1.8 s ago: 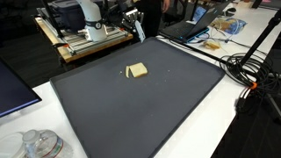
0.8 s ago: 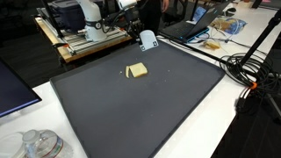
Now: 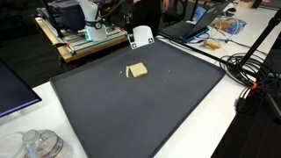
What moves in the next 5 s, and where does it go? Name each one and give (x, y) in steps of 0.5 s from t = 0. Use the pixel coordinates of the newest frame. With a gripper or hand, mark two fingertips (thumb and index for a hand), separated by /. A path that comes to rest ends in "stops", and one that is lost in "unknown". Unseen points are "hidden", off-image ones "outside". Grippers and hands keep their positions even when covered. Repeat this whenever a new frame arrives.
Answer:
white dough scraper: (141, 37) (139, 38) (138, 39) (136, 40) (136, 46) (136, 48) (136, 50) (137, 52) (138, 55) (137, 58) (137, 60)
gripper: (133, 42)/(133, 42) (134, 39)/(134, 39) (127, 41)/(127, 41) (130, 43)/(130, 42) (131, 49)/(131, 49) (130, 51)/(130, 50) (130, 53)/(130, 53) (131, 56)/(131, 55) (132, 58)/(132, 58) (131, 61)/(130, 61) (130, 63)/(130, 62)

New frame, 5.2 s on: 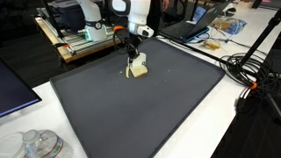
white dough scraper: (137, 60) (137, 61) (137, 61) (140, 59) (144, 57) (144, 58) (142, 60) (140, 62) (138, 63) (136, 64) (134, 66)
slice of white bread: (138, 70) (138, 70) (139, 70) (141, 69) (144, 67) (145, 68) (143, 70) (142, 72) (141, 73) (140, 74) (139, 76)
gripper: (131, 63)/(130, 63) (131, 64)/(131, 64) (131, 64)/(131, 64) (133, 63)/(133, 63) (138, 61)/(138, 61) (139, 61)/(138, 61) (137, 63)/(136, 63) (134, 66)/(133, 65) (132, 67)/(132, 67) (129, 70)/(128, 70) (127, 70)/(127, 70)

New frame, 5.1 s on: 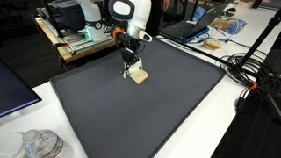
white dough scraper: (134, 66) (134, 63) (137, 56) (139, 41) (148, 25) (150, 25) (151, 24) (155, 23) (160, 26) (162, 33) (165, 39)
human hand on the right: (164, 7)/(164, 11) (163, 7)/(163, 11) (163, 7)/(163, 11) (163, 8)/(163, 12) (166, 8)/(166, 12) (167, 8)/(167, 12) (169, 8)/(169, 13) (171, 8)/(171, 13) (172, 8)/(172, 12) outside outside
human hand on the left: outside outside outside outside (134, 3)/(130, 5) (135, 2)/(132, 5) (137, 2)/(133, 4) (138, 2)/(135, 4) (140, 1)/(137, 4) stops
gripper: (127, 70)/(126, 70) (129, 67)/(129, 67) (131, 60)/(130, 60) (130, 44)/(130, 44) (139, 30)/(139, 30) (143, 27)/(143, 27) (142, 27)/(142, 27) (146, 24)/(146, 24) (151, 27)/(151, 27) (155, 33)/(155, 34) (157, 39)/(157, 39)

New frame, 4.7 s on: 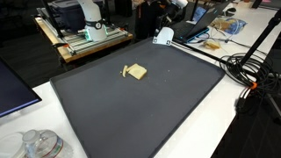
white dough scraper: (163, 36) (167, 40) (169, 43) (169, 48) (168, 50) (164, 53) (156, 58) (149, 63) (143, 68) (136, 67) (128, 62)
human hand on the right: outside outside (143, 2)/(146, 6) outside outside outside outside outside (162, 8)/(162, 12) stops
human hand on the left: (141, 2)/(137, 4) (140, 3)/(135, 5) (136, 3)/(132, 5) (135, 2)/(130, 5) (134, 2)/(129, 5) (133, 2)/(129, 5) (132, 2)/(128, 5) (131, 2)/(127, 5) outside outside (129, 1)/(126, 4)
gripper: (156, 36)/(156, 37) (159, 40)/(160, 40) (161, 41)/(161, 41) (159, 48)/(159, 48) (159, 49)/(159, 49) (154, 52)/(154, 51) (146, 57)/(146, 56) (137, 61)/(138, 61) (133, 67)/(134, 67) (128, 66)/(128, 65) (122, 62)/(123, 62)

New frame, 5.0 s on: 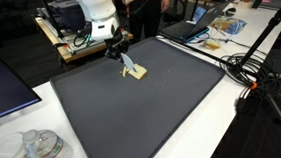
white dough scraper: (128, 62) (123, 59) (119, 55) (120, 49) (126, 43) (130, 42) (137, 39) (140, 42) (141, 48) (141, 53) (141, 58)
gripper: (122, 62)/(123, 62) (118, 61)/(119, 61) (117, 58)/(117, 58) (117, 53)/(117, 52) (121, 47)/(122, 47) (122, 47)/(123, 47) (129, 43)/(129, 43) (132, 43)/(132, 43) (133, 50)/(133, 50) (134, 56)/(135, 56) (133, 59)/(133, 59)

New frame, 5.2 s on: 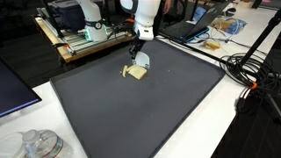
white dough scraper: (141, 60) (142, 61) (142, 62) (141, 63) (142, 64) (142, 64) (145, 65) (149, 66) (145, 66) (138, 66) (139, 64)
slice of white bread: (137, 72) (137, 72) (137, 72) (137, 72) (137, 72) (137, 72) (139, 73) (143, 73) (141, 74) (136, 73) (136, 72)
human hand on the left: outside outside outside outside outside (126, 3)/(125, 7) (128, 3)/(126, 7) (131, 3)/(128, 7) (130, 3)/(127, 7) (129, 3)/(127, 6) (132, 3)/(133, 8)
gripper: (133, 59)/(133, 59) (134, 60)/(135, 60) (134, 61)/(134, 61) (134, 62)/(134, 61) (134, 62)/(134, 62) (134, 63)/(134, 62) (136, 63)/(136, 63) (140, 65)/(141, 65) (136, 65)/(137, 65) (129, 64)/(129, 64) (128, 63)/(128, 62)

